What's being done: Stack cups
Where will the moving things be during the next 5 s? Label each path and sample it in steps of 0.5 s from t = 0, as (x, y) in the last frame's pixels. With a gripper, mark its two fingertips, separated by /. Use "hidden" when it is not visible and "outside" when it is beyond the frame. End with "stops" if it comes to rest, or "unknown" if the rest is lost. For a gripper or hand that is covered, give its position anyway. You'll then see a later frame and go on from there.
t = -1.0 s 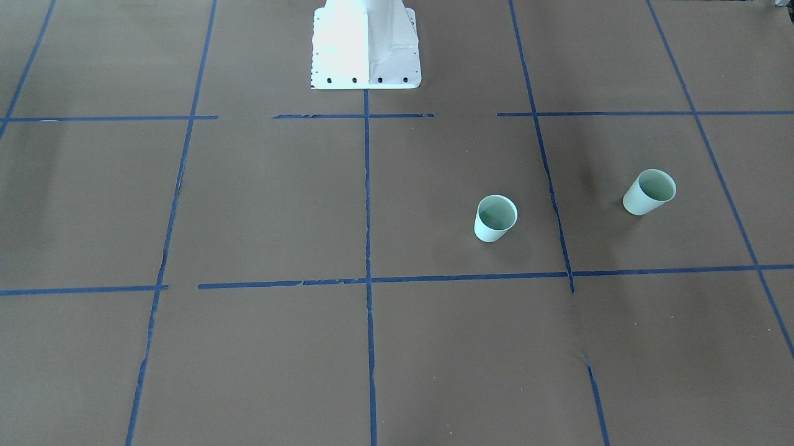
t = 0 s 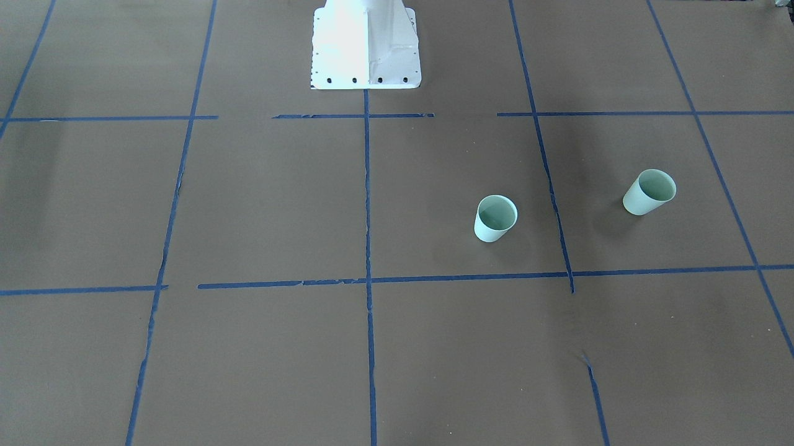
mint green cup: (649, 192) (649, 192) (649, 192) (649, 192) (649, 192) (651, 186) (655, 171) (644, 161) (562, 177) (519, 187) (508, 193)
robot's left gripper: outside outside/(768, 180) (723, 181)/(685, 182) (696, 184)/(660, 184) (686, 187)/(650, 187) (666, 189)/(655, 189) (663, 177)/(662, 177) (668, 159)/(667, 159) (575, 173)/(574, 173) (521, 191)/(519, 191) (517, 193)/(515, 194)

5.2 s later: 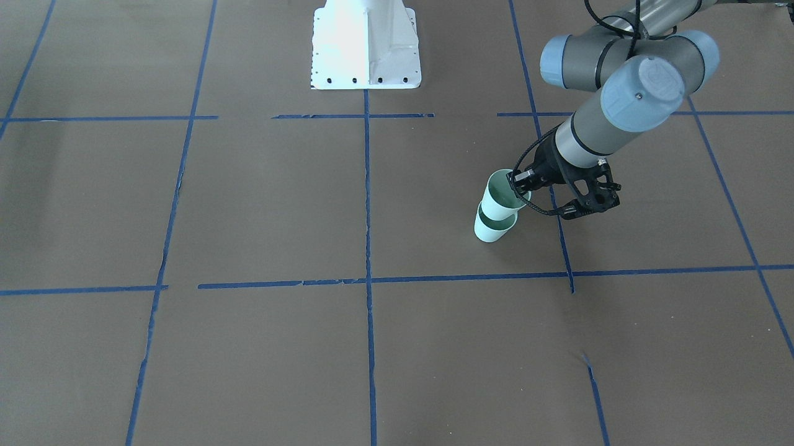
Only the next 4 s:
mint green cup: (504, 195) (502, 202) (500, 210) stops
robot's left gripper: (517, 194)/(516, 194) (519, 195)/(516, 195) (546, 187)/(508, 193) (647, 194)/(600, 195) outside/(750, 183) outside outside outside outside

